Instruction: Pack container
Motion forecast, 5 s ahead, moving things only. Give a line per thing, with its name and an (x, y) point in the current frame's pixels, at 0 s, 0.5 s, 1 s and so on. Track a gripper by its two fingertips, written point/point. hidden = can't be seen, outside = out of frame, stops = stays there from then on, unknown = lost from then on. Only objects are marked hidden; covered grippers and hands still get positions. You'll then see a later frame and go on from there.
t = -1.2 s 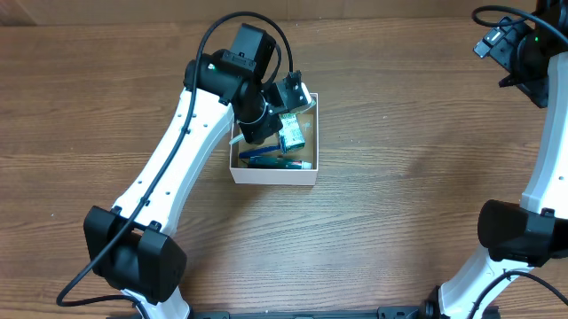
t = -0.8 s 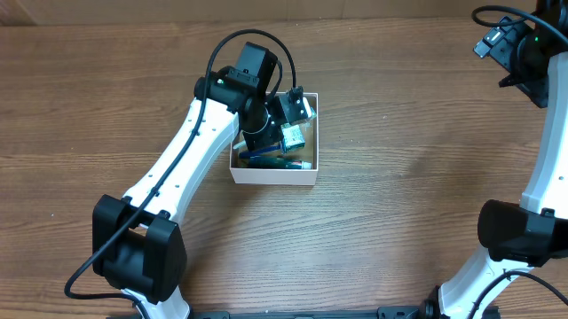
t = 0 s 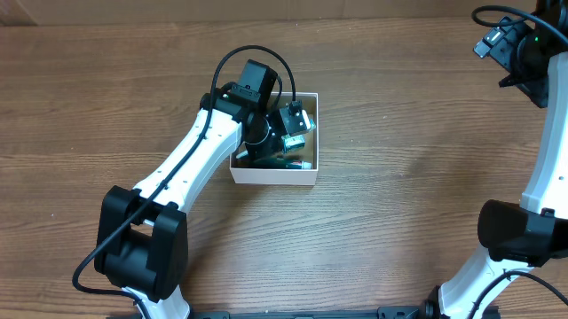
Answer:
green toothbrush: (276, 142) (276, 148) (277, 153) stops
robot's left gripper: (272, 138)/(273, 142) (267, 129)/(273, 144) (266, 65)/(300, 106) (100, 126)/(167, 122) (119, 228)/(177, 217) (171, 234)/(219, 234) (177, 178)/(226, 196) (168, 187)/(219, 202) (159, 179)/(210, 189) (157, 188)/(206, 193) (156, 188)/(205, 193)

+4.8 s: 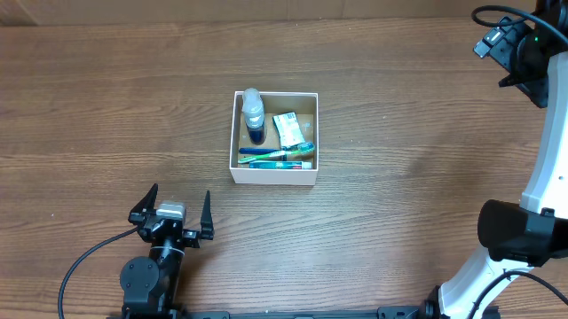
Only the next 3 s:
robot's right gripper: (488, 57)/(532, 91) (475, 52)/(522, 85) (478, 114)/(528, 140) (439, 159)/(475, 168) (430, 169)/(465, 179) (411, 176)/(455, 179) (409, 177)/(454, 178)

